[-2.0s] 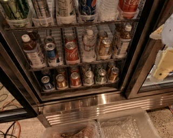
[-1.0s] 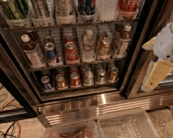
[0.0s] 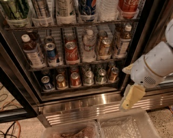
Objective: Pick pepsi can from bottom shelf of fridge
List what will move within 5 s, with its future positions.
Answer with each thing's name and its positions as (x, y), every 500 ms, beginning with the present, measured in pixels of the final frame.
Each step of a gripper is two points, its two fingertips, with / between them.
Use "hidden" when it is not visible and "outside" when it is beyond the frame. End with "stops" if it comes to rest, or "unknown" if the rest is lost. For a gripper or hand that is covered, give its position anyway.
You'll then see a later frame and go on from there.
robot gripper: (121, 110)/(122, 70) (111, 113)/(114, 75) (106, 114)/(109, 77) (90, 117)/(96, 83) (80, 119)/(89, 84) (74, 121)/(85, 86) (69, 123)/(82, 89) (62, 124)/(78, 92) (55, 122)/(71, 93) (49, 119)/(66, 92) (49, 118)/(66, 92)

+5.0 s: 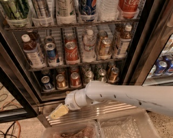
robot gripper: (49, 118)/(66, 92) (43, 117)/(62, 93) (39, 116)/(60, 93) (37, 114)/(59, 93) (34, 113)/(59, 93) (32, 112)/(59, 93) (31, 111)/(58, 92) (27, 115)/(56, 96) (26, 116)/(55, 98) (27, 115)/(57, 98) (32, 111)/(63, 97)

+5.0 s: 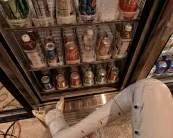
robot gripper: (32, 111)/(63, 97) (32, 110)/(63, 97) (31, 108)/(62, 95) (31, 106)/(60, 93) (31, 105)/(57, 91) (33, 102)/(57, 90) (37, 98)/(55, 89) (37, 96)/(55, 86) (36, 93)/(54, 84) (35, 92)/(53, 82) (34, 92)/(53, 82)

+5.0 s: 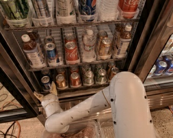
blue pepsi can: (47, 83) (46, 83) (46, 82) (47, 81) (48, 81) (48, 82) (47, 83) (47, 83) (47, 84) (45, 85) (40, 85)
blue pepsi can: (47, 75) (47, 75) (47, 75) (47, 74) (48, 73) (48, 75) (48, 75) (48, 75) (48, 75) (48, 76) (48, 78)
robot gripper: (34, 92)/(53, 82) (34, 92)/(52, 82) (39, 88)/(52, 81) (42, 84)/(53, 80) (43, 83)/(55, 78) (42, 84)/(54, 79) (41, 85)/(54, 80) (41, 85)/(53, 80) (41, 85)/(53, 80) (38, 86)/(51, 79) (33, 86)/(47, 78)

